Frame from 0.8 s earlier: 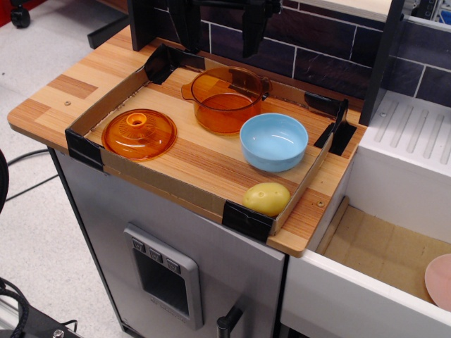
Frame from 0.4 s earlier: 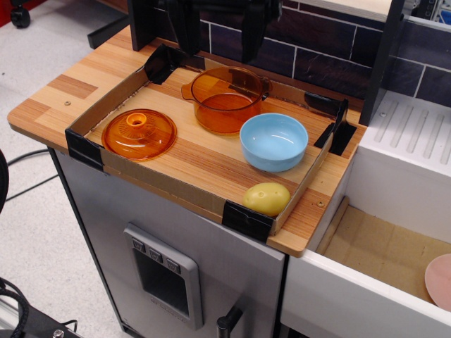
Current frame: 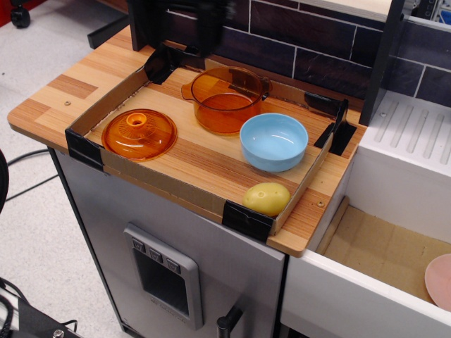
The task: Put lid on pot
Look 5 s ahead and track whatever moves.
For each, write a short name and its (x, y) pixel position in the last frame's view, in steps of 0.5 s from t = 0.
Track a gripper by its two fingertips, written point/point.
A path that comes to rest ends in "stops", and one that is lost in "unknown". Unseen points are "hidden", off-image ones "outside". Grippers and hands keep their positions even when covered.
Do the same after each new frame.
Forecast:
orange transparent lid: (140, 134) (140, 134) (140, 134) (140, 134) (140, 134) (142, 135) (152, 131) (175, 85) (199, 81) (223, 87) (226, 84)
black robot gripper: (153, 46)/(206, 56) (121, 99)/(163, 112) (124, 117)/(161, 130) (116, 109)/(153, 121) (114, 113)/(149, 126) (123, 126)/(150, 136) (137, 123)/(157, 128) (159, 74)/(182, 80) (184, 72)/(208, 76) (207, 83)/(233, 88) (207, 77)/(240, 83)

